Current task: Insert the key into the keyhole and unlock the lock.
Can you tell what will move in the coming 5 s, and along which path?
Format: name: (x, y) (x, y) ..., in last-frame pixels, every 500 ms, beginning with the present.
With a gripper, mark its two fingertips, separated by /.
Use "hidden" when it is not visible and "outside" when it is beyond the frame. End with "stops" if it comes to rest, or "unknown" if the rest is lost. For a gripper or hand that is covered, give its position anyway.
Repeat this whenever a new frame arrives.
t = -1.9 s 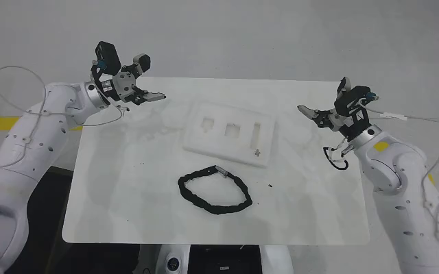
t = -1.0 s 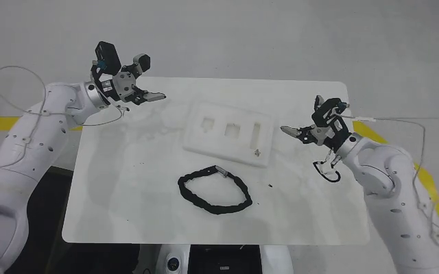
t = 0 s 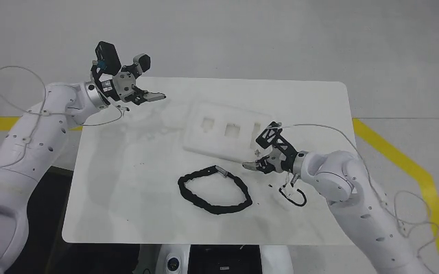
small metal key: (257, 153) (257, 153) (257, 153) (257, 153) (257, 153) hidden hidden hidden (260, 150) (260, 146) (285, 141)
robot's right gripper: (242, 168)/(266, 139) (238, 172)/(262, 142) (239, 170)/(265, 141) (237, 166)/(267, 147) (240, 164)/(262, 151) (247, 157)/(262, 149) (249, 156)/(259, 151) (255, 151)/(255, 151) (263, 144)/(263, 144) (255, 147)/(255, 146) (291, 139)/(291, 139)

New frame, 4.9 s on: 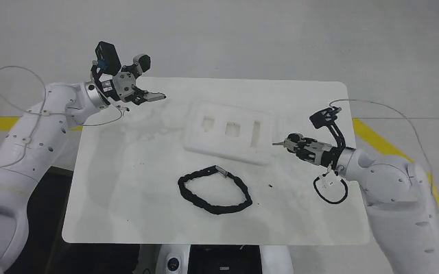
small metal key: (281, 144) (305, 129) stops
robot's left gripper: (148, 57)/(165, 98) (148, 57)/(165, 98) (181, 76)/(188, 122) (215, 118)/(208, 167) (222, 142)/(206, 187) (222, 142)/(206, 187) (222, 152)/(204, 194) (226, 157)/(205, 196) (228, 158)/(209, 195) (225, 165)/(214, 187) (223, 168)/(218, 181)
robot's right gripper: (283, 142)/(283, 142) (309, 129)/(310, 129) stops

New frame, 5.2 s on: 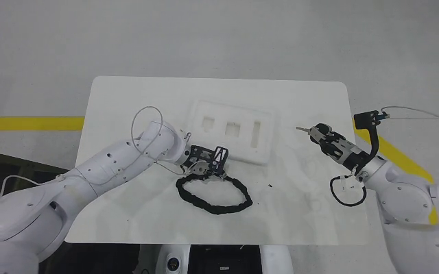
small metal key: (305, 129) (292, 136) (244, 157) (237, 156) (234, 157) (233, 155) (233, 154) (232, 153) (231, 153) (228, 152) (226, 152)
black chain lock: (214, 192) (216, 189) (217, 182) (217, 179) stops
robot's left gripper: (222, 174)/(221, 175) (226, 165)/(226, 167) (226, 156)/(226, 157) (223, 153)/(223, 154) (224, 153)/(224, 154) (223, 153)/(223, 154) (223, 154)/(223, 155) (224, 153)/(224, 155) (223, 151)/(223, 152) stops
robot's right gripper: (309, 129)/(310, 129) (297, 135)/(297, 134) (248, 154)/(248, 154) (242, 154)/(242, 154) (238, 155)/(238, 155) (238, 153)/(238, 153) (236, 152)/(236, 152) (236, 149)/(236, 149) (234, 150)/(234, 150) (231, 151)/(232, 150) (230, 150)/(230, 150)

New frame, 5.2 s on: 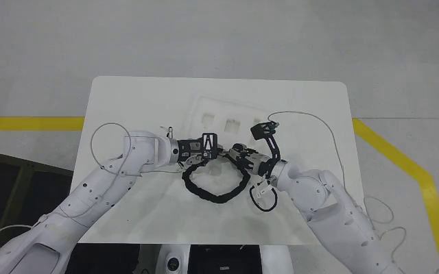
robot's right gripper: (228, 151)/(229, 151) (221, 151)/(232, 148) (232, 147)/(232, 147) (227, 152)/(236, 149) (231, 150)/(231, 150) (236, 146)/(236, 146) (234, 147)/(234, 147) (234, 146)/(234, 146) (230, 149)/(230, 149) (226, 149)/(236, 145) (235, 168)/(250, 134)

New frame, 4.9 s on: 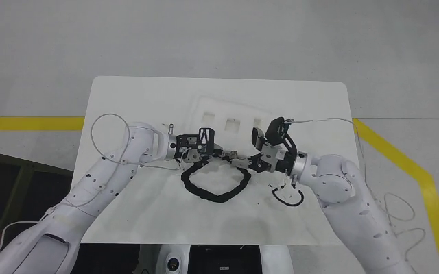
small metal key: (231, 153) (231, 152) (232, 153) (234, 156) (234, 157) (232, 157) (231, 156) (223, 148) (206, 130) (211, 134) (211, 134)
black chain lock: (216, 177) (216, 176) (216, 176) (216, 178) (215, 178) (216, 178) (216, 179) (215, 175) (210, 166) stops
robot's left gripper: (221, 153)/(221, 154) (222, 151)/(222, 152) (222, 153)/(222, 154) (223, 156)/(223, 157) (223, 158)/(222, 159) (223, 158)/(223, 159) (222, 158)/(222, 159) (221, 155)/(221, 156) (198, 133)/(198, 134) (194, 115)/(196, 143) (174, 79)/(185, 121)
robot's right gripper: (230, 165)/(248, 134) (245, 180)/(253, 135) (244, 183)/(251, 135) (238, 188)/(240, 143) (234, 169)/(236, 147) (230, 163)/(231, 157) (228, 158)/(228, 157) (225, 159)/(226, 156) (238, 167)/(257, 133) (254, 160)/(275, 127) (282, 133)/(311, 103)

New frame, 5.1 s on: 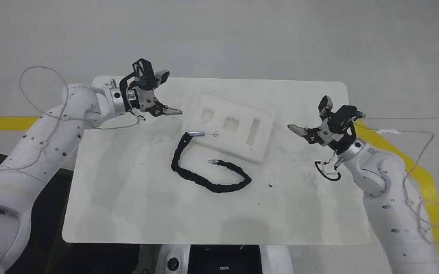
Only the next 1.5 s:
robot's left gripper: (168, 72)/(181, 114) (143, 48)/(165, 91) (138, 43)/(162, 87) (138, 43)/(162, 87)
robot's right gripper: (287, 129)/(317, 99) (312, 105)/(351, 78) (316, 101)/(356, 74) (316, 101)/(356, 74)

